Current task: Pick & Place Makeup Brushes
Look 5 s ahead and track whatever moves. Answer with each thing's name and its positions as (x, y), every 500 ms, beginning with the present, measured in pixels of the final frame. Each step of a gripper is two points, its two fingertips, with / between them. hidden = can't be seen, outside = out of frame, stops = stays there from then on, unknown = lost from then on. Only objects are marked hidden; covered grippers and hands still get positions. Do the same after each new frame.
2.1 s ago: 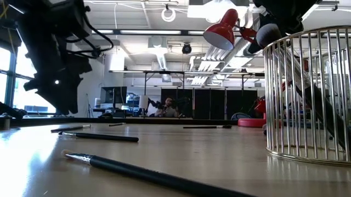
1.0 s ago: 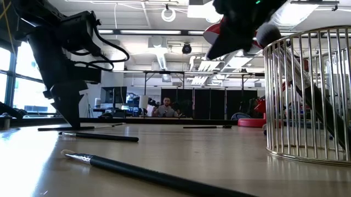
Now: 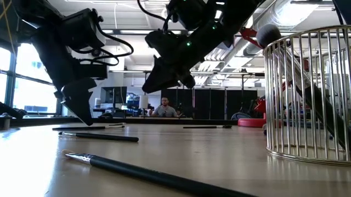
thin black makeup brush with dark bristles: (88, 128) (88, 128) (88, 128) (88, 128) (90, 128) (96, 129) (102, 129) (106, 129) (107, 129) stops
robot's left gripper: (91, 125)/(91, 125) (91, 125)/(91, 125) (91, 127)/(91, 127) (98, 115)/(98, 115) (86, 121)/(87, 121) (82, 128)/(84, 129) (86, 136)/(86, 137) (96, 134)/(96, 134) (96, 134)/(96, 134) (98, 133)/(98, 133) (101, 130)/(101, 131)
robot's right gripper: (143, 89)/(145, 90) (140, 86)/(145, 88) (139, 99)/(142, 99) (140, 108)/(143, 108) (136, 104)/(139, 104) (136, 104)/(139, 104) (144, 113)/(147, 112) (144, 133)/(146, 130) (143, 130)/(145, 127) (152, 136)/(152, 136) (150, 137)/(151, 137)

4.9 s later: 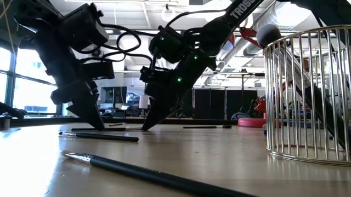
thin black makeup brush with dark bristles: (109, 129) (108, 125) (107, 122) (103, 113) (102, 108) (100, 108) (103, 96) (107, 81) (116, 66) (121, 61) (122, 67)
robot's left gripper: (101, 131)/(101, 131) (102, 129)/(102, 131) (111, 121)/(110, 124) (102, 125)/(101, 127) (104, 125)/(104, 125) (99, 127)/(99, 127) (101, 129)/(101, 129) (117, 99)/(117, 99) (133, 72)/(133, 72) (139, 71)/(139, 71) (138, 74)/(138, 73)
robot's right gripper: (151, 137)/(151, 137) (146, 129)/(146, 129) (141, 121)/(141, 121) (136, 115)/(136, 115) (140, 111)/(140, 111) (136, 106)/(138, 106) (155, 94)/(161, 94) (136, 69)/(141, 75) (138, 43)/(143, 53) (137, 41)/(140, 46) (137, 45)/(137, 46)

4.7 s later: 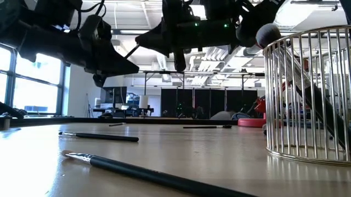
thin black makeup brush with dark bristles: (121, 61) (123, 70) (125, 79) (126, 83) (128, 80) (130, 77) (151, 66) (203, 42) (255, 17) (290, 38) (305, 91)
large fluffy powder brush: (306, 89) (306, 89) (306, 89) (306, 89) (306, 89) (306, 89) (306, 89) (306, 89) (306, 89) (309, 86) (312, 82)
robot's left gripper: (139, 71)/(139, 71) (138, 80)/(139, 77) (142, 83)/(143, 80) (144, 80)/(145, 77) (145, 79)/(145, 79) (140, 86)/(140, 86) (159, 49)/(159, 49) outside outside outside outside
robot's right gripper: (137, 41)/(138, 42) (136, 51)/(136, 52) (132, 55)/(132, 55) (132, 57)/(133, 58) (132, 57)/(134, 59) (159, 65)/(164, 72) (229, 75)/(229, 75) (244, 71)/(244, 71) stops

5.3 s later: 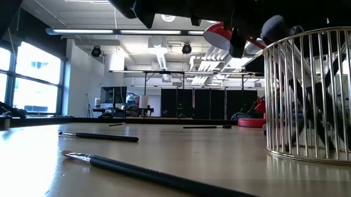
slim black makeup brush with silver ferrule: (99, 136) (99, 136) (99, 136) (99, 136) (99, 136) (99, 136) (99, 136) (99, 136) (99, 136) (99, 136) (128, 129)
robot's left gripper: (345, 5)/outside (289, 1)/outside (206, 44)/(206, 44) (146, 89)/(146, 89) (145, 91)/(145, 91) (142, 93)/(142, 93) (118, 109)/(118, 109) (61, 107)/(60, 107) (62, 120)/(54, 122) (65, 134)/(58, 137) (77, 139)/(77, 139)
robot's right gripper: (245, 68)/(245, 68) (245, 68)/(245, 69) (245, 69)/(245, 69) (245, 69)/(245, 69) (245, 70)/(245, 70) (245, 71)/(245, 71) (245, 71)/(245, 71) (245, 69)/(245, 69) (245, 69)/(245, 69) (244, 69)/(244, 69) (239, 49)/(239, 50)

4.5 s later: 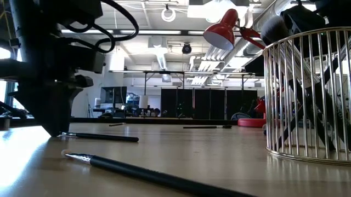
slim black makeup brush with silver ferrule: (99, 136) (128, 129) (157, 123) (159, 122) (162, 122) (163, 121) (164, 120) (165, 121) (167, 122) (187, 121) hidden
robot's left gripper: (65, 134)/(58, 137) (77, 139)/(77, 139) (123, 135)/(123, 135) (123, 140)/(123, 140) (126, 138)/(126, 138) (131, 136)/(131, 136) (134, 134)/(134, 134) (137, 132)/(137, 132) (141, 129)/(142, 129) (141, 118)/(145, 117) (127, 123)/(130, 122)
robot's right gripper: (244, 69)/(244, 69) (239, 49)/(239, 50) (211, 52)/(211, 52) (178, 81)/(177, 79) (178, 115)/(174, 108) (179, 122)/(174, 114) (187, 124)/(183, 118) (185, 122)/(184, 121) (190, 124)/(189, 123) (216, 114)/(215, 113) (251, 71)/(251, 71)

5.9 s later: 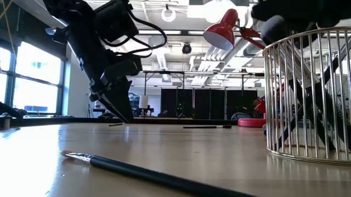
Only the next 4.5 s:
slim black makeup brush with silver ferrule: hidden hidden (328, 57) (325, 80) (321, 98) (319, 102) stops
robot's left gripper: (129, 122)/(132, 121) (130, 121)/(134, 120) (133, 120)/(137, 118) (133, 120)/(136, 118) (133, 120)/(136, 118) (133, 120)/(135, 119) (139, 117)/(140, 118) (139, 76)/(139, 76) (117, 67)/(117, 67) (110, 47)/(110, 47)
robot's right gripper: (254, 8)/(254, 9) (286, 1)/(285, 2) (276, 23)/(274, 26) (277, 34)/(276, 36) (250, 6)/(250, 6) (241, 39)/(241, 39) (256, 91)/(256, 91) (269, 105)/(269, 105) (266, 102)/(266, 102) (259, 86)/(259, 86)

